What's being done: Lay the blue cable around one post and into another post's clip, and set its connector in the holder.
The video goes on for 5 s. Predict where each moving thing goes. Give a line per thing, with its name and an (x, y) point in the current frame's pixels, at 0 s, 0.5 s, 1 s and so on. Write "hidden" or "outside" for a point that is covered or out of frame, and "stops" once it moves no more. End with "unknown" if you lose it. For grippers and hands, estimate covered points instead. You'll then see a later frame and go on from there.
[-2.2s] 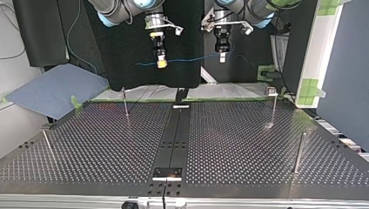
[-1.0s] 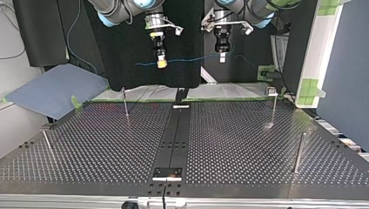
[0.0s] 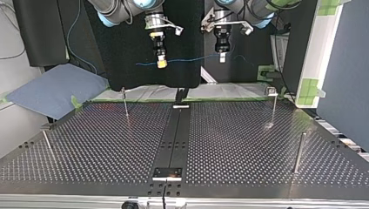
blue cable: (203, 58) (203, 58) (203, 58) (203, 58) (204, 58) (204, 57) (204, 62) (205, 67) (210, 73) (219, 80) (230, 87)
robot's left gripper: (222, 61) (222, 61) (222, 61) (222, 61) (222, 63) (222, 63) (223, 61) (229, 70) (235, 79) (246, 85) (264, 93)
robot's right gripper: (162, 63) (162, 63) (162, 63) (162, 63) (166, 61) (163, 56) (165, 61) (166, 72) (164, 81) (169, 87) (175, 93)

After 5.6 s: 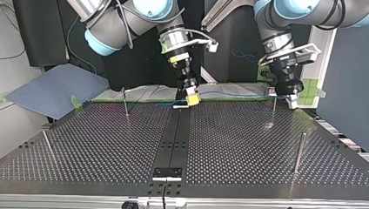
blue cable: (243, 95) (252, 104) (259, 114) (262, 124) (266, 126) (261, 128) (256, 130) (250, 131) (243, 130) (236, 128) (229, 126)
robot's left gripper: (294, 106) (323, 117) (330, 135) (343, 153) (353, 159) (345, 159) (332, 157) (323, 155) (316, 152) (304, 154) (301, 151)
robot's right gripper: (192, 97) (199, 107) (205, 114) (205, 120) (211, 123) (210, 127) (204, 127) (196, 126) (188, 121) (180, 117) (173, 111)

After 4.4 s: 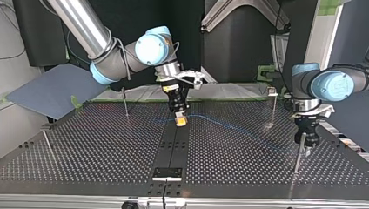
blue cable: (238, 129) (231, 127) (222, 125) (213, 122) (205, 120) (202, 115) (202, 110) (201, 105) stops
robot's left gripper: (308, 153) (301, 152) (299, 145) (300, 147) (297, 146) (297, 146) (298, 146) (298, 146) (298, 146) (296, 145) (293, 145)
robot's right gripper: (182, 118) (175, 112) (163, 108) (144, 104) (123, 99) (104, 91) (89, 78) (96, 61) (104, 55) (104, 63) (97, 61)

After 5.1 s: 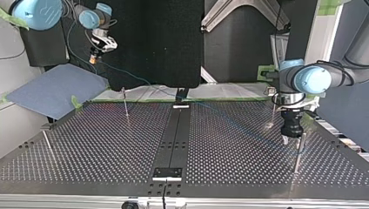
blue cable: (204, 105) (205, 105) (206, 105) (206, 106) (208, 105) (209, 104) stops
robot's left gripper: (292, 145) (294, 144) (295, 144) (295, 144) (297, 141) (291, 132) (288, 124) (279, 117) (279, 110) (283, 106) (283, 97)
robot's right gripper: (96, 60) (90, 69) (96, 71) (93, 71) (94, 71) (96, 72) (97, 72) (98, 72) stops

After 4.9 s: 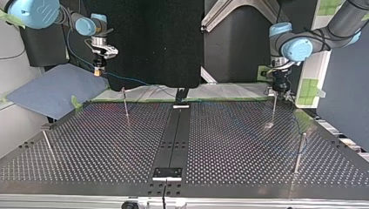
robot's left gripper: (282, 96) (292, 108) (320, 125) (355, 141) outside (360, 140) (330, 127) (333, 134) (321, 124) (313, 113) (313, 100)

